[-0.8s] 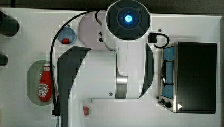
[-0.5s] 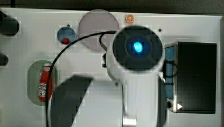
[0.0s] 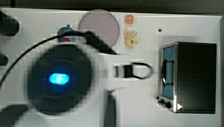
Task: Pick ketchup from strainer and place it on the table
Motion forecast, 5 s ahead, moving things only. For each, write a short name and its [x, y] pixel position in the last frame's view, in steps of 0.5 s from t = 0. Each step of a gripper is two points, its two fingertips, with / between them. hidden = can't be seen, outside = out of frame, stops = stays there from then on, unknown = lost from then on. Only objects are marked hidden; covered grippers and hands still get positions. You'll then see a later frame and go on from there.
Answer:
red ketchup bottle: hidden [45, 84] [45, 84] [45, 84] [45, 83] [45, 82] [45, 81] [37, 79] [22, 76] [55, 61] [91, 43]
gripper: [105, 81]/[84, 63] [51, 82]/[30, 76] [26, 91]/[5, 90] [41, 90]/[23, 90] [50, 95]/[34, 94] [51, 91]/[36, 90] [49, 89]/[39, 88] [42, 90]/[31, 87] [24, 88]/[10, 84] [46, 70]/[31, 65] [103, 51]/[92, 43]

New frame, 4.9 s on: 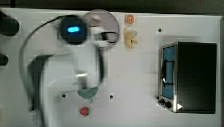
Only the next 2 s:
gripper: [88, 53]/[76, 45] [135, 58]/[126, 48] [126, 78]/[118, 69] [118, 80]/[110, 72] [121, 80]/[110, 70]

